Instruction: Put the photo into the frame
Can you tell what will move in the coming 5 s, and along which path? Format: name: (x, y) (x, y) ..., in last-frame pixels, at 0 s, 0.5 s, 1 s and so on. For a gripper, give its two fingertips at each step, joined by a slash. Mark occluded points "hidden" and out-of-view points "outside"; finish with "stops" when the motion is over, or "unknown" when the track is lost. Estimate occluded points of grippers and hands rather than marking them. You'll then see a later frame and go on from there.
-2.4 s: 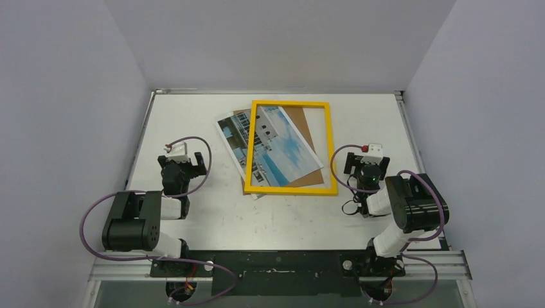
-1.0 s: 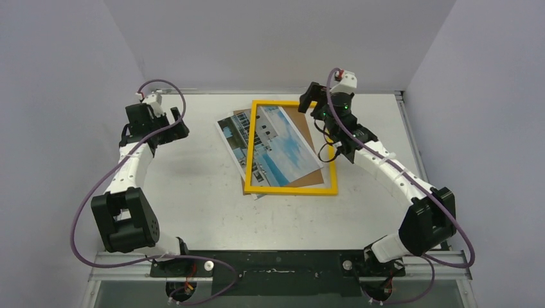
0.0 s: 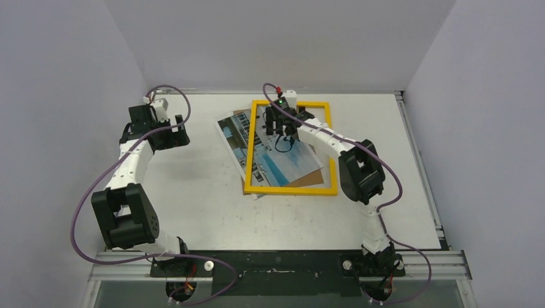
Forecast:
yellow wooden picture frame: (291, 147) (291, 147) (291, 147) (289, 149) (286, 151) (281, 156) (279, 157) (279, 157) (278, 157) (283, 147) (298, 130)
photo of building and blue sky: (269, 148) (269, 148) (269, 148) (261, 151) (252, 154) (238, 156) (232, 157) stops
brown backing board: (278, 147) (278, 147) (278, 147) (270, 149) (260, 152) (242, 156) (234, 158) stops
clear plastic sheet: (269, 148) (269, 148) (269, 148) (261, 151) (252, 153) (239, 156) (232, 157) stops
robot's left gripper: (166, 144)/(189, 140) (168, 148)/(191, 144) (169, 149)/(192, 146) (170, 149)/(193, 147) (170, 151)/(194, 149) (173, 158)/(196, 155) (202, 156)/(225, 159) (208, 157)/(230, 162) stops
robot's right gripper: (274, 130)/(296, 129) (299, 122)/(321, 124) (298, 130)/(318, 132) (294, 129)/(313, 132) (274, 139)/(294, 140) (256, 148)/(276, 148) (315, 127)/(337, 132) (309, 142)/(331, 145) (306, 151)/(327, 153) (312, 150)/(317, 150) (335, 128)/(341, 129)

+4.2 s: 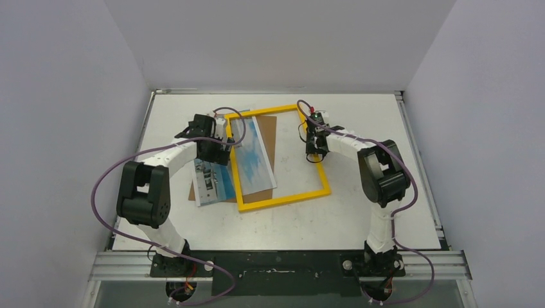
yellow wooden picture frame: (277, 157) (289, 138) (310, 130) (324, 132) (330, 136) (335, 140) (329, 139) (313, 133) (295, 127) (285, 128) (283, 125)
photo of building and blue sky: (232, 157) (232, 157) (232, 157) (228, 157) (221, 156) (214, 154) (206, 157) (198, 160) stops
brown backing board: (234, 158) (234, 158) (234, 158) (231, 158) (225, 157) (219, 157) (212, 158) (204, 159) stops
clear plastic sheet: (232, 157) (232, 157) (232, 157) (229, 156) (222, 155) (215, 154) (207, 155) (199, 159) stops
robot's left gripper: (205, 157)/(227, 162) (204, 159)/(225, 164) (219, 146)/(239, 154) (248, 136)/(267, 145) (263, 140)/(281, 152) (245, 134)/(264, 142) (222, 140)/(243, 147) (238, 115)/(257, 133) (275, 167)/(278, 197) (273, 153)/(277, 171) (271, 147)/(272, 152)
robot's right gripper: (311, 151)/(317, 151) (320, 138)/(326, 138) (348, 125)/(354, 126) (389, 132)/(396, 134) (393, 141)/(400, 143) (387, 140)/(394, 142) (366, 137)/(373, 138) (353, 123)/(360, 124) (332, 120)/(339, 121) (327, 121)/(334, 122) (326, 118)/(333, 120)

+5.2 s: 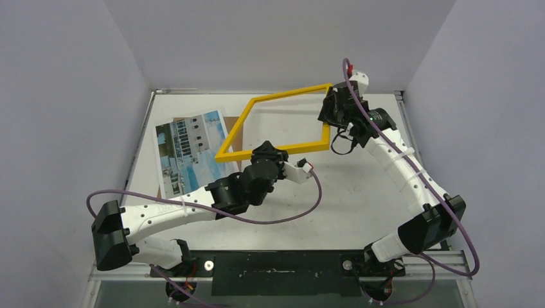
yellow wooden picture frame: (282, 122) (271, 112) (263, 121) (263, 139) (265, 146) (266, 151) (259, 153) (248, 155) (268, 151) (278, 158) (292, 170)
robot's left gripper: (268, 142)/(270, 146) (263, 127)/(266, 133) (232, 123)/(236, 129) (232, 140)/(235, 147) (234, 143)/(237, 150) (236, 148)/(238, 155) (235, 141)/(237, 148) (226, 106)/(246, 137) (216, 96)/(241, 126) (206, 133)/(224, 156) (212, 148)/(227, 167)
robot's right gripper: (323, 113)/(337, 117) (336, 105)/(365, 109) (323, 137)/(345, 117) (309, 138)/(319, 111) (293, 150)/(300, 123) (291, 149)/(297, 125) (285, 149)/(286, 141) (289, 143)/(292, 137) (307, 135)/(311, 135) (318, 145)/(324, 145) (329, 150)/(335, 150)

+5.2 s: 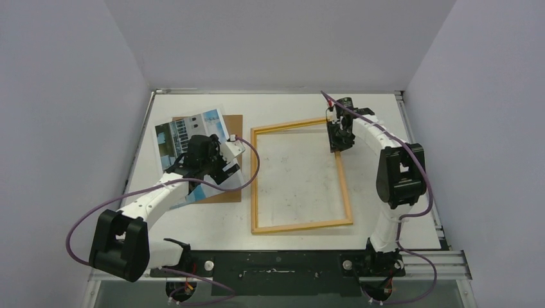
yellow wooden picture frame: (299, 176) (299, 169) (297, 157) stops
robot's left gripper: (214, 152)/(228, 171) (224, 144)/(239, 164) (229, 150)/(243, 170) (227, 153)/(242, 171) (223, 156)/(237, 174) (211, 157)/(227, 173) (191, 147)/(211, 160) (150, 162)/(172, 170) (144, 172)/(164, 179) (143, 169)/(162, 176) (142, 167)/(161, 174)
robot's right gripper: (332, 151)/(338, 151) (335, 148)/(340, 147) (332, 138)/(337, 138) (327, 135)/(339, 135) (328, 133)/(338, 133) (323, 126)/(331, 126) (310, 123)/(322, 122) (229, 151)/(241, 146) (228, 151)/(240, 148) (226, 153)/(238, 151) (224, 154)/(235, 153)

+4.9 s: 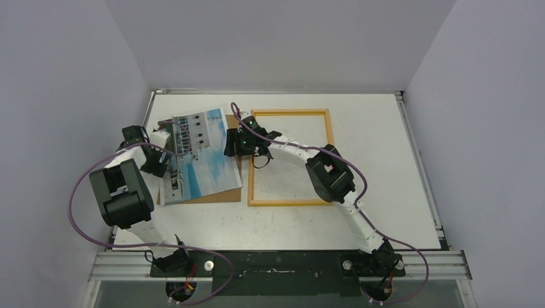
yellow wooden picture frame: (293, 157) (293, 157) (293, 157) (296, 156) (301, 155) stops
photo of building and blue sky: (198, 156) (196, 155) (198, 154) (206, 152) (210, 151) stops
clear plastic sheet: (198, 155) (198, 154) (199, 153) (208, 151) (211, 151) (211, 151) (212, 150) stops
robot's left gripper: (142, 167)/(161, 174) (142, 166)/(161, 173) (144, 165)/(163, 172) (151, 169)/(170, 176) (147, 171)/(166, 177) (147, 169)/(167, 175) (151, 167)/(170, 173) (153, 163)/(172, 169) stops
robot's right gripper: (225, 154)/(236, 153) (221, 154)/(231, 155) (222, 159)/(232, 160) (233, 162)/(246, 162) (242, 161)/(257, 160) (237, 161)/(251, 161) (234, 159)/(248, 161) (236, 158)/(247, 162) (234, 155)/(243, 161) (228, 154)/(234, 159) (236, 158)/(237, 159)

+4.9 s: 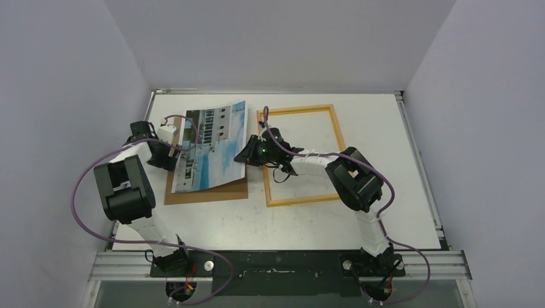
photo of building and blue sky: (211, 147) (213, 152) (214, 158) (210, 167) (203, 179) (197, 190) stops
clear plastic sheet: (213, 146) (217, 148) (221, 151) (237, 151) (262, 149) (284, 149) (293, 152) (301, 156) (303, 155) stops
robot's left gripper: (156, 161)/(175, 167) (149, 141)/(170, 146) (156, 112)/(177, 118) (166, 160)/(186, 166) (159, 168)/(179, 176) (157, 167)/(178, 176) (158, 165)/(179, 174) (158, 165)/(179, 174) (159, 165)/(180, 174) (155, 146)/(176, 156) (142, 189)/(157, 206)
robot's right gripper: (235, 159)/(237, 160) (235, 139)/(236, 139) (239, 135)/(242, 133) (240, 136)/(243, 135) (256, 143)/(258, 142) (256, 141)/(264, 140) (268, 166)/(281, 165) (267, 171)/(274, 172) (269, 174)/(270, 174) (271, 158)/(272, 158) (275, 149)/(276, 149)

